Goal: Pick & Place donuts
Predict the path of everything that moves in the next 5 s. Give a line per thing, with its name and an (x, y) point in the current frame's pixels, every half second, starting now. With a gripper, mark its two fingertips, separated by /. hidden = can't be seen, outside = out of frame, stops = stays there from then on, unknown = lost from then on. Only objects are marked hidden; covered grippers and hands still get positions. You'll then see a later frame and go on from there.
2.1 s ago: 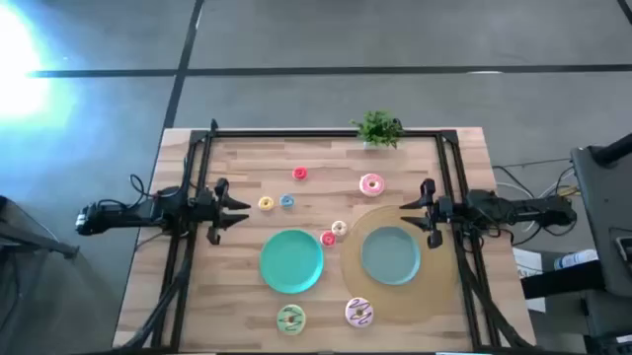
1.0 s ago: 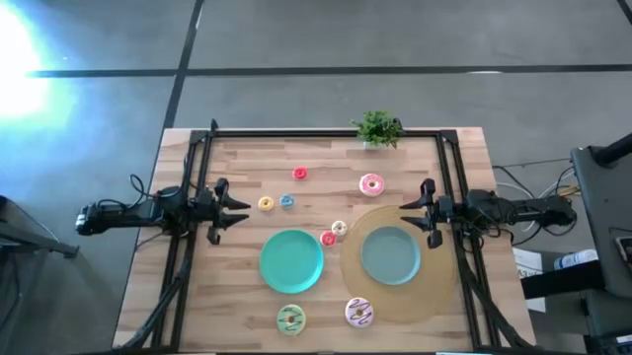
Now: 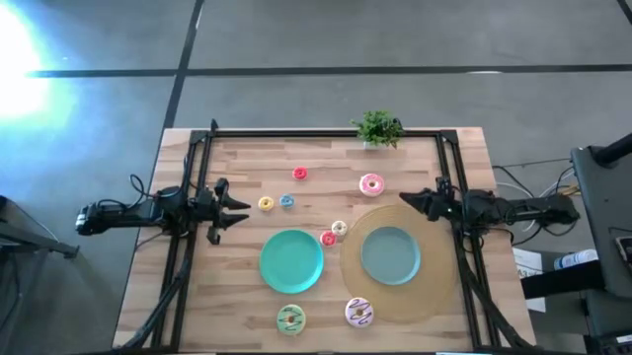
large pink sprinkled donut: (371, 184) (371, 184) (371, 184) (371, 184) (371, 184) (371, 184) (368, 183) (368, 183) (368, 183) (376, 193) (380, 216)
robot's right gripper: (400, 195)/(399, 194) (392, 180)/(395, 181) (384, 185)/(394, 184) (381, 183)/(393, 183) (384, 180)/(394, 180) (385, 181)/(396, 180) (376, 185)/(387, 183) (373, 183)/(383, 182) (367, 181)/(376, 179) (379, 184)/(379, 184) (389, 232)/(389, 232)

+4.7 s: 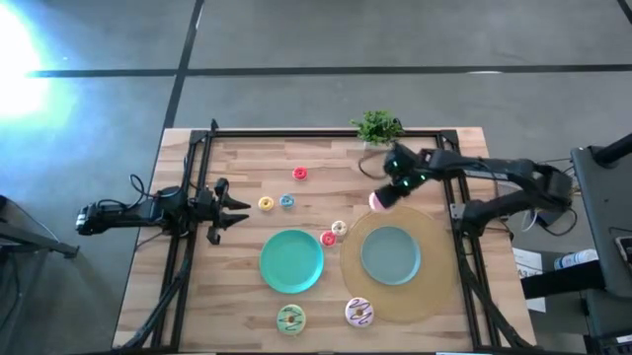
large pink sprinkled donut: (381, 200) (380, 227) (378, 248) stops
large purple striped donut: (359, 312) (359, 312) (359, 312) (359, 312) (359, 312) (359, 312) (362, 310) (377, 292) (391, 275) (400, 262) (402, 258)
robot's right gripper: (384, 199)/(384, 199) (391, 245)/(391, 245) (378, 246)/(382, 241) (381, 225)/(390, 215) (375, 243)/(374, 229) (363, 285)/(357, 270) (358, 310)/(353, 294) (358, 313)/(355, 298) (366, 294)/(366, 294) (414, 252)/(415, 252) (408, 245)/(417, 240)

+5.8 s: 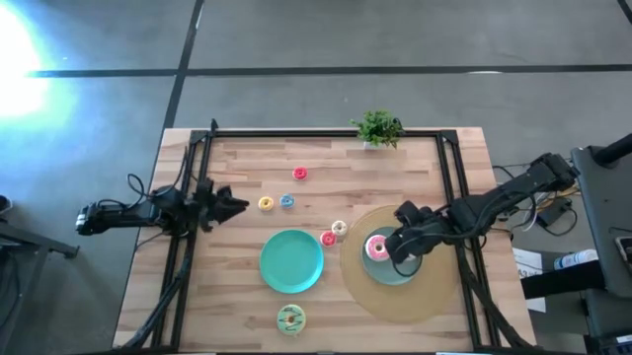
large green striped donut: (290, 319) (290, 319) (290, 319) (290, 319) (290, 319) (291, 319) (291, 319) (291, 319) (321, 301) (346, 287) (369, 275)
robot's left gripper: (248, 204)/(245, 207) (243, 184)/(241, 183) (254, 215)/(253, 217) (261, 273)/(260, 280) (277, 311)/(273, 318) (285, 329)/(278, 339) (296, 327)/(287, 339) (295, 324)/(289, 334) (315, 309)/(315, 309) (368, 283)/(368, 284) (396, 268)/(396, 269)
robot's right gripper: (386, 241)/(394, 233) (375, 244)/(383, 236) (355, 268)/(361, 259) (343, 279)/(348, 269) (351, 278)/(356, 268) (356, 286)/(361, 275) (359, 284)/(365, 273) (360, 285)/(365, 274) (379, 274)/(384, 263) (400, 226)/(404, 217) (402, 221)/(406, 212)

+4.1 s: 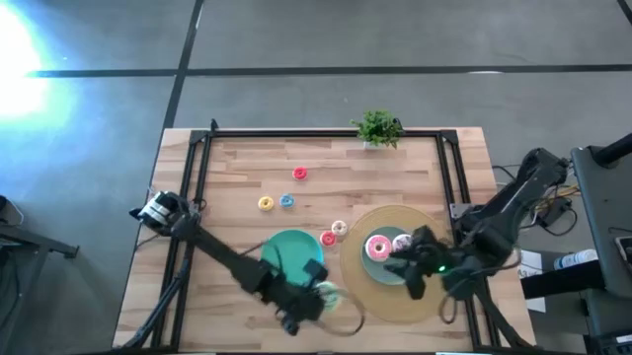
large green striped donut: (327, 297) (351, 285) (374, 273) (392, 264) stops
small red donut: (299, 174) (299, 174) (299, 174) (299, 174) (299, 174) (299, 174) (299, 174) (300, 173) (301, 173) (296, 194) (289, 224)
robot's left gripper: (327, 303)/(327, 303) (376, 282)/(376, 282) (398, 268)/(397, 271) (392, 259)/(390, 270) (379, 258)/(377, 269) (339, 230)/(340, 241) (297, 160)/(304, 165) (293, 168)/(299, 172) (300, 170)/(305, 173) (302, 174)/(302, 174) (279, 247)/(279, 247)
robot's right gripper: (384, 265)/(389, 255) (402, 222)/(406, 214) (403, 221)/(406, 212) (403, 221)/(407, 212) (402, 222)/(406, 213) (402, 224)/(406, 214) (401, 219)/(406, 211) stops

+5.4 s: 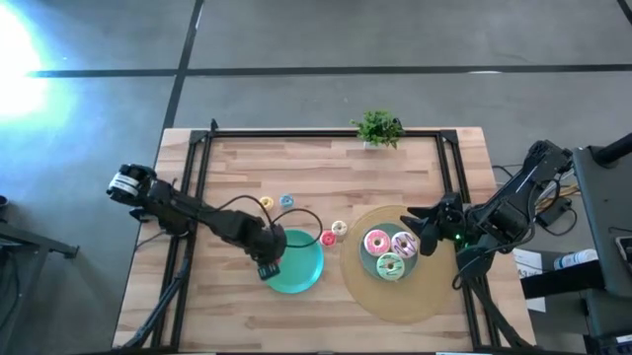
small yellow donut: (266, 203) hidden hidden hidden (291, 225) (290, 231) (289, 240) stops
robot's left gripper: (275, 253)/(276, 259) (267, 208)/(272, 216) (259, 197)/(264, 202) (266, 200)/(270, 204) (283, 199)/(283, 199) (288, 246)/(288, 246) (288, 239)/(290, 245) (290, 246)/(291, 252) (288, 237)/(289, 243) (283, 192)/(287, 197) (286, 198)/(290, 202)
robot's right gripper: (401, 218)/(407, 210) (401, 217)/(407, 210) (399, 219)/(406, 212) (399, 219)/(406, 212) (399, 219)/(406, 212) (399, 219)/(406, 212) (399, 221)/(405, 214) (396, 224)/(403, 218) (388, 234)/(393, 228) stops

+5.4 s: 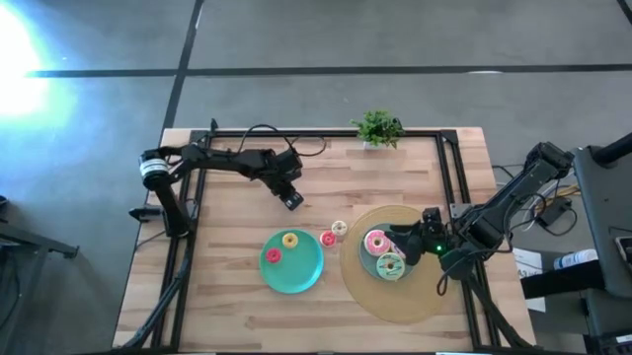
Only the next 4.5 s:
small white donut: (339, 228) (339, 228) (339, 228) (339, 228) (339, 228) (340, 228) hidden hidden hidden (275, 270)
robot's left gripper: (295, 196)/(295, 196) (296, 245)/(296, 245) (301, 245)/(303, 251) (322, 222)/(324, 229) (337, 218)/(339, 224) (341, 226)/(342, 229) (323, 220)/(323, 220) (277, 270)/(277, 270) (278, 261)/(279, 269) (320, 224)/(323, 231)

